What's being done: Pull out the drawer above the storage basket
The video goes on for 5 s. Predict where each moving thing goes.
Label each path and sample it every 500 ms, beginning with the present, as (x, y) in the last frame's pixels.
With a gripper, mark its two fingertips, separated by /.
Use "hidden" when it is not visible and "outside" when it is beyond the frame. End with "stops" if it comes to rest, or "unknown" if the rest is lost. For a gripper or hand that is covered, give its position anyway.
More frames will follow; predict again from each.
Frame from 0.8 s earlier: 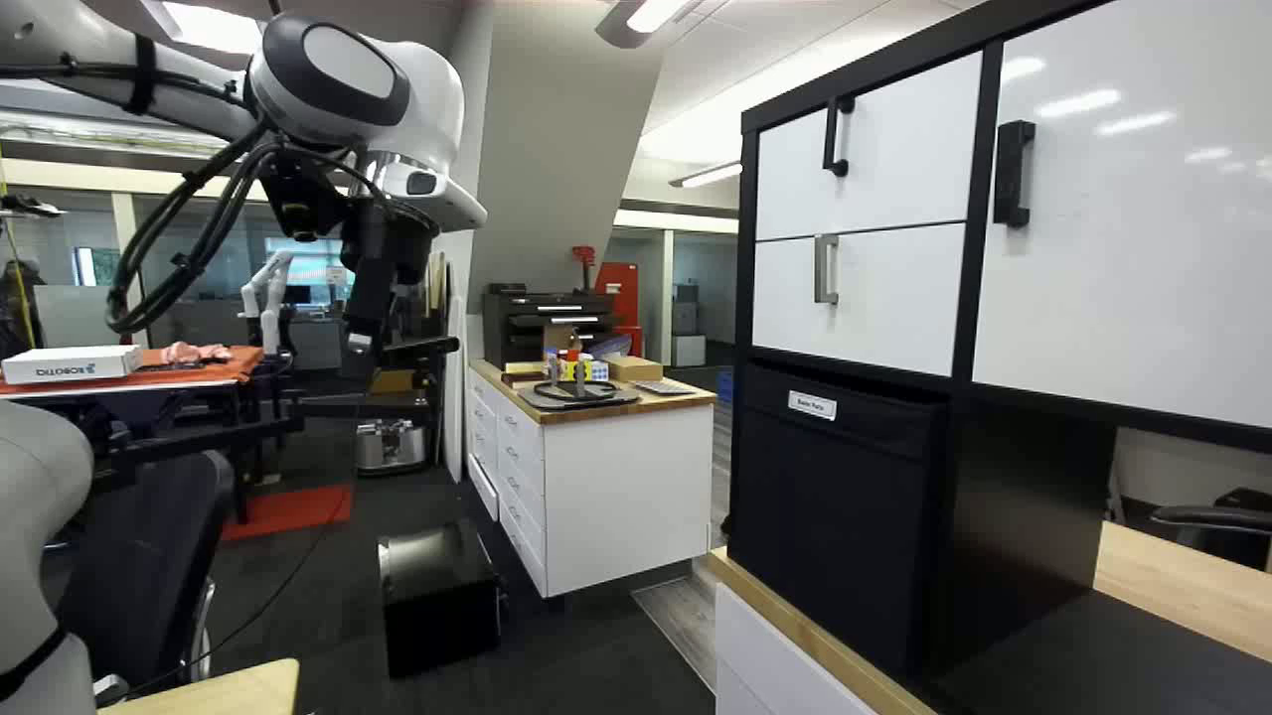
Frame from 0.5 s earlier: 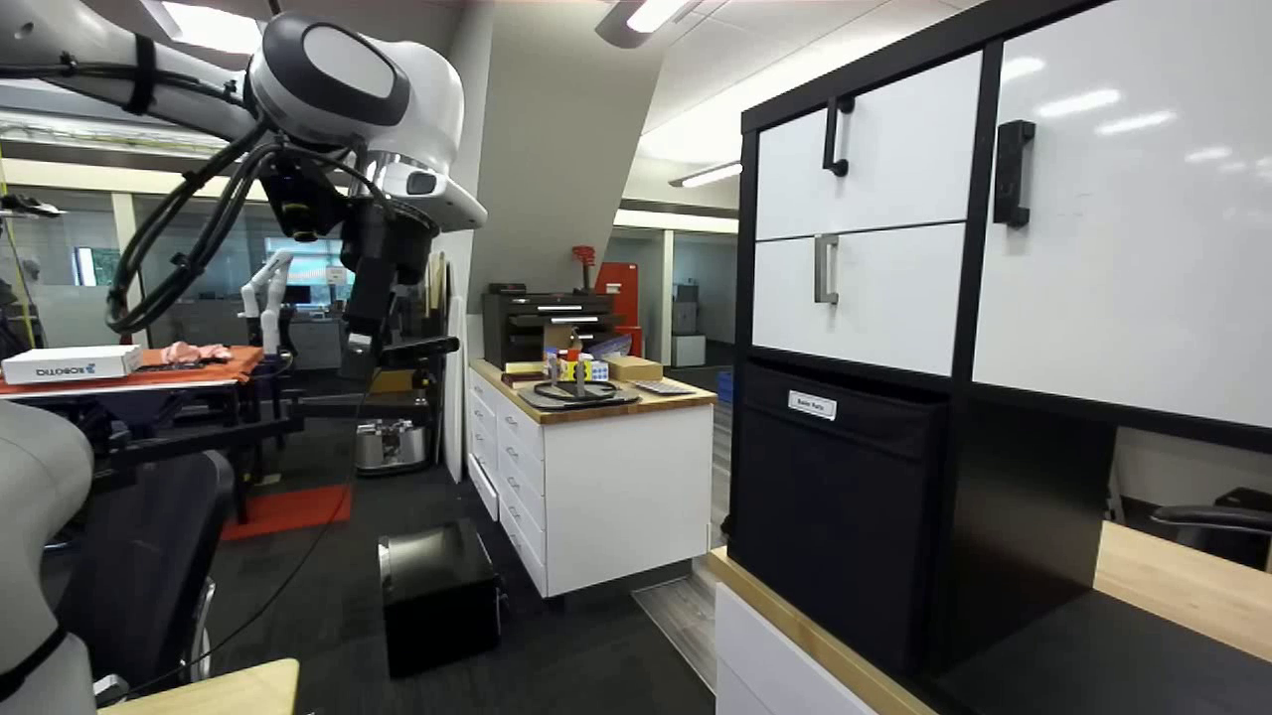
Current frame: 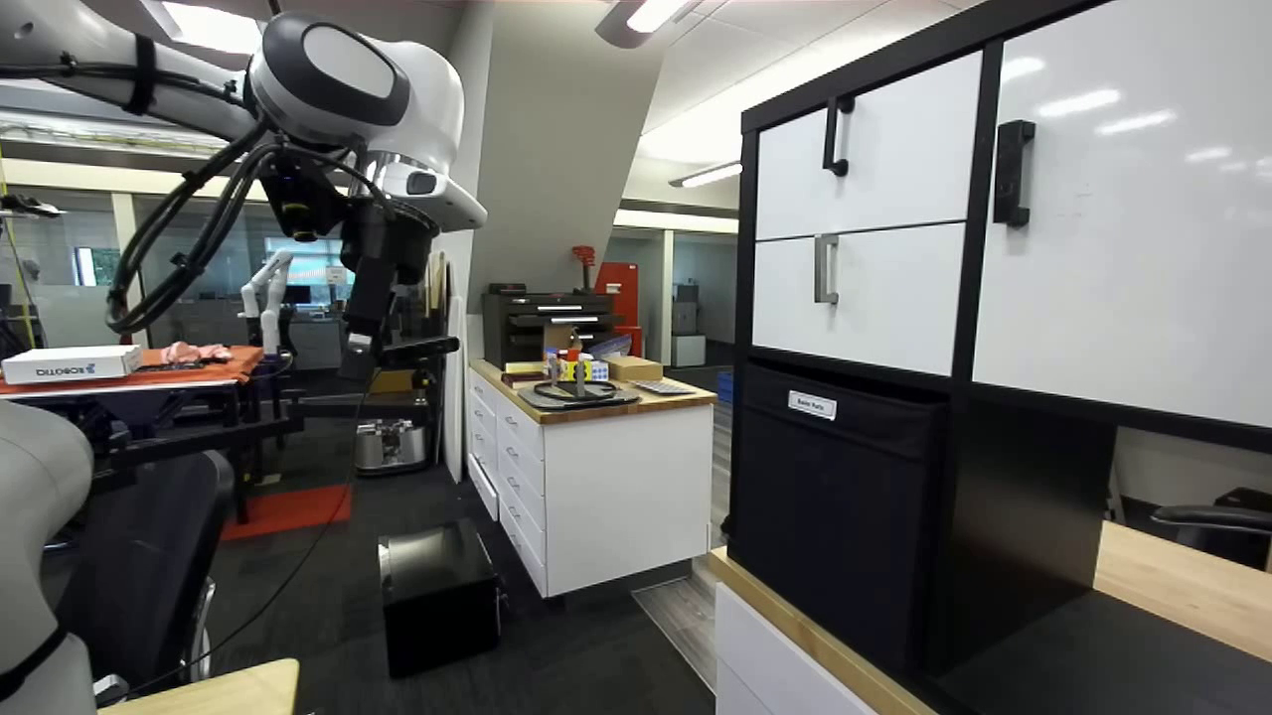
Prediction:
black robot gripper: (354, 375)/(348, 377) (354, 375)/(348, 377) (354, 375)/(348, 377) (385, 366)/(379, 374) (459, 340)/(446, 354) (539, 309)/(518, 325) (612, 291)/(584, 307) (662, 293)/(630, 311) (678, 294)/(644, 312) (692, 288)/(656, 305) (734, 270)/(694, 285)

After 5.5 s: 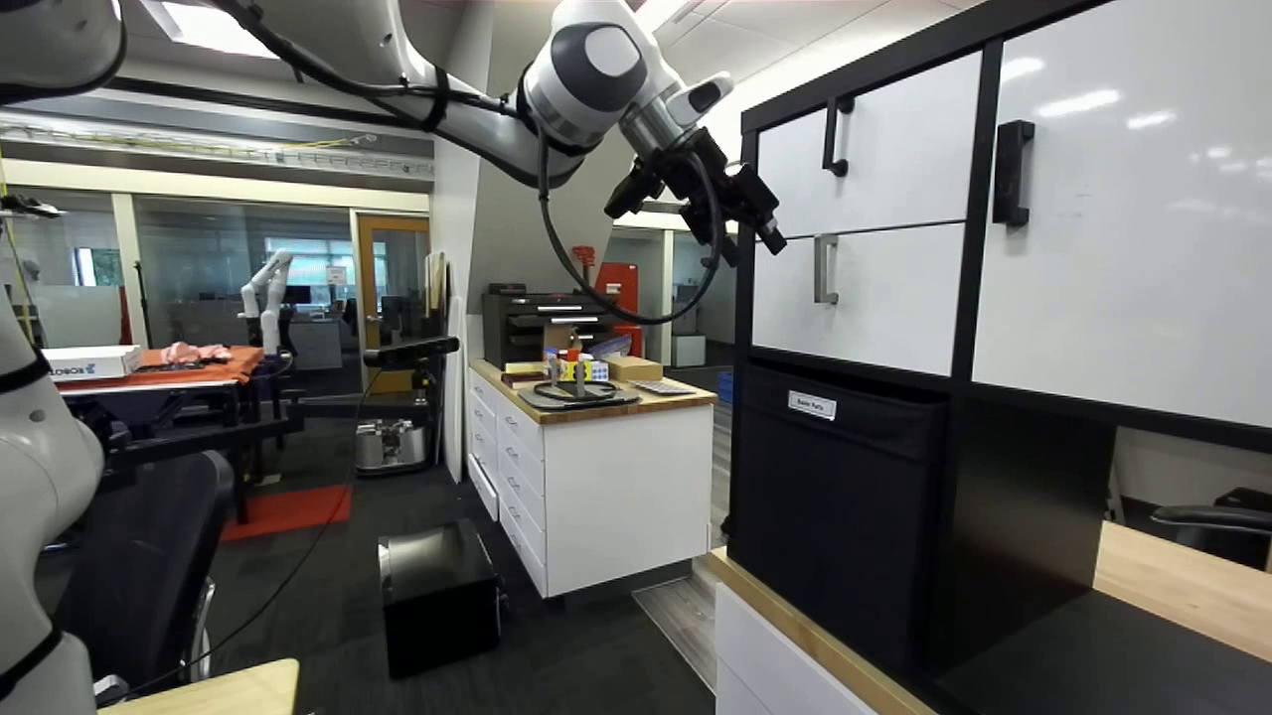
white drawer with silver handle: (857, 296) (857, 296) (857, 296) (857, 296) (857, 296) (857, 296) (850, 296) (836, 298) (819, 298) (806, 299) (795, 300)
black robot gripper: (779, 250)/(733, 264) (799, 254)/(753, 264) (819, 257)/(773, 264) (834, 261)/(793, 265) (831, 260)/(812, 262) (828, 256)/(819, 258) (816, 255)/(808, 257) (789, 253)/(781, 255) (758, 252)/(750, 254) (730, 276)/(718, 279) (703, 309)/(686, 313)

